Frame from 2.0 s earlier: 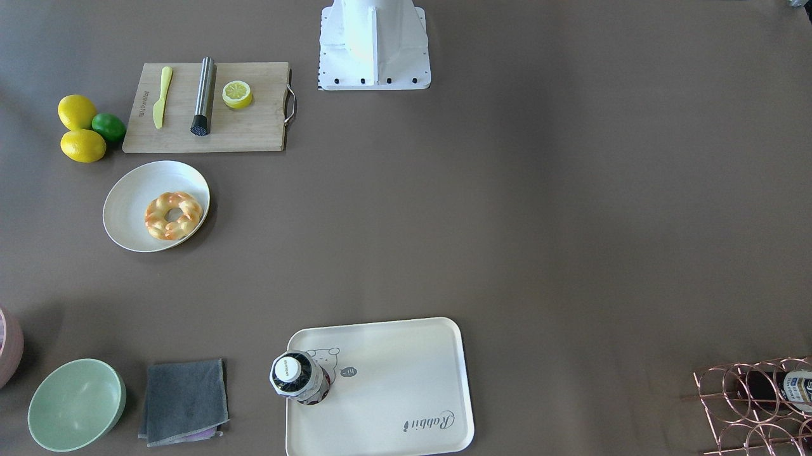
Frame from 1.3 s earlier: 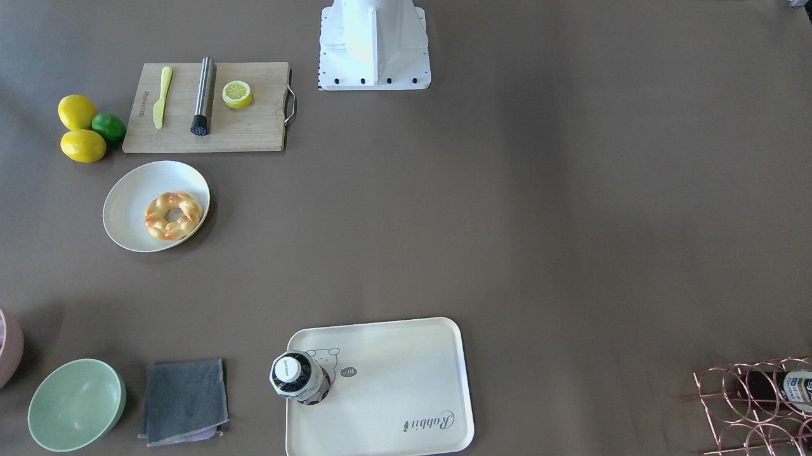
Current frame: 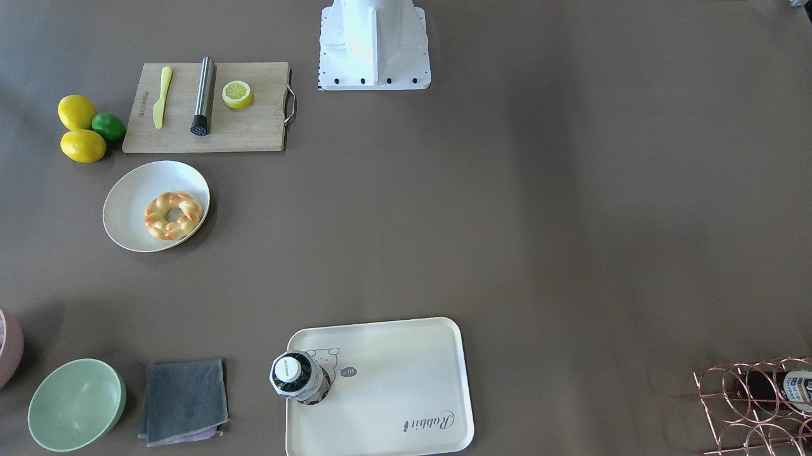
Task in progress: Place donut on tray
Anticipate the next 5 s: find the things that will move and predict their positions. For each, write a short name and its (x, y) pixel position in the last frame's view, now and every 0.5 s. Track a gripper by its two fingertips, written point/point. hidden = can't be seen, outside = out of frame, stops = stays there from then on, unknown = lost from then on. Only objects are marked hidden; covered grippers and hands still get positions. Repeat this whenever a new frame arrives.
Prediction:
white plate: (156, 206) (156, 206) (156, 206) (156, 206) (156, 206) (156, 206) (156, 206) (200, 196) (252, 184) (308, 168) (365, 149)
golden twisted donut: (173, 215) (173, 215) (173, 215) (173, 215) (173, 215) (173, 215) (173, 215) (215, 206) (264, 194) (318, 179) (373, 159)
robot's left gripper: outside outside outside outside/(810, 77) outside/(809, 76) outside/(809, 76) outside/(806, 74) outside/(807, 75) outside/(792, 85) (695, 144)/(652, 133) (522, 139)/(476, 132)
robot's right gripper: outside outside outside (59, 199)/(12, 204) (133, 215)/(93, 217) (129, 219)/(98, 221) (125, 220)/(99, 221) (122, 216)/(121, 216) (175, 197)/(174, 197) (267, 162)/(266, 163) (309, 145)/(308, 145)

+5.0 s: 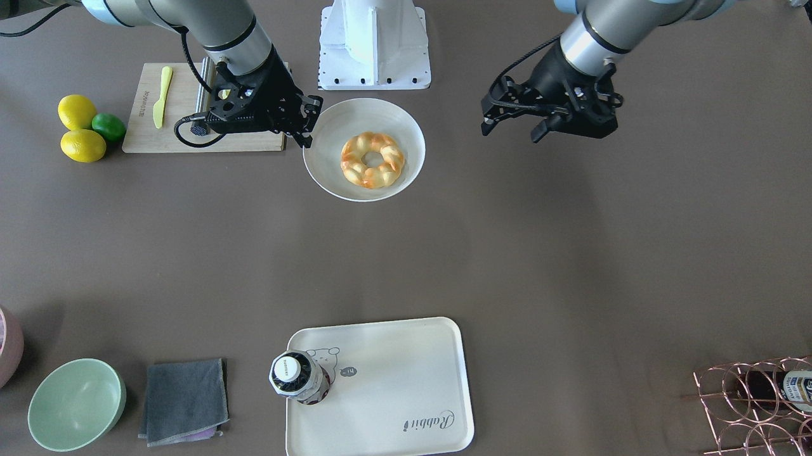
white plate: (364, 149) (376, 142) (384, 135) (386, 129) (386, 126) (390, 149) (397, 183) (404, 218) (405, 293) (406, 367) (403, 395)
golden twisted donut: (372, 160) (384, 153) (392, 146) (395, 140) (394, 136) (398, 158) (404, 190) (410, 224) (410, 297) (411, 370) (408, 397)
robot's left gripper: (533, 140)/(488, 133) (476, 125)/(433, 119) (461, 122)/(428, 118) (453, 122)/(433, 119) (448, 120)/(436, 119) (442, 120)/(441, 120) (442, 146)/(441, 146) (461, 236)/(460, 236) (463, 319)/(462, 319) (454, 355)/(453, 356) (447, 357)/(446, 358)
robot's right gripper: (308, 146)/(307, 146) (321, 134)/(319, 134) (330, 126)/(328, 126) (330, 120)/(329, 120) (329, 122)/(328, 122) (331, 120)/(323, 120) (328, 130)/(286, 129) (289, 152)/(239, 149) (236, 169)/(184, 167) (213, 178)/(161, 175) (207, 182)/(154, 178)

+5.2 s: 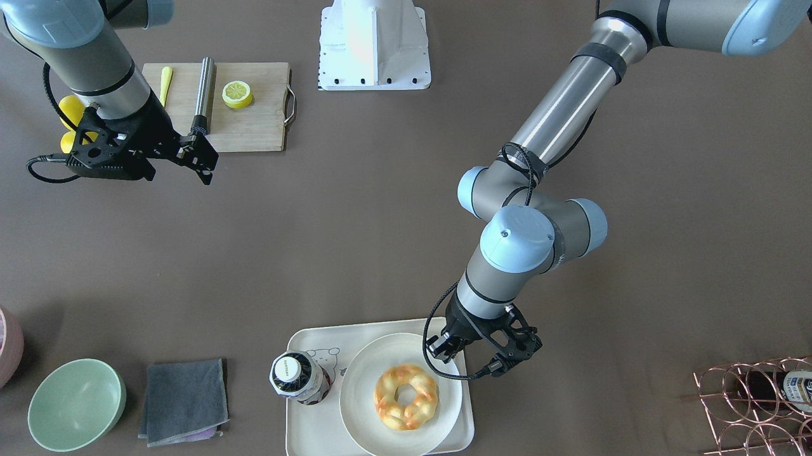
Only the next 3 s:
robot's left gripper: (450, 356)/(449, 356) (488, 313)/(453, 328) (569, 234)/(521, 239) (765, 168)/(703, 159) outside/(806, 116) outside outside
robot's right gripper: (205, 183)/(153, 179) (185, 192)/(131, 188) (103, 209)/(43, 209) outside outside outside outside

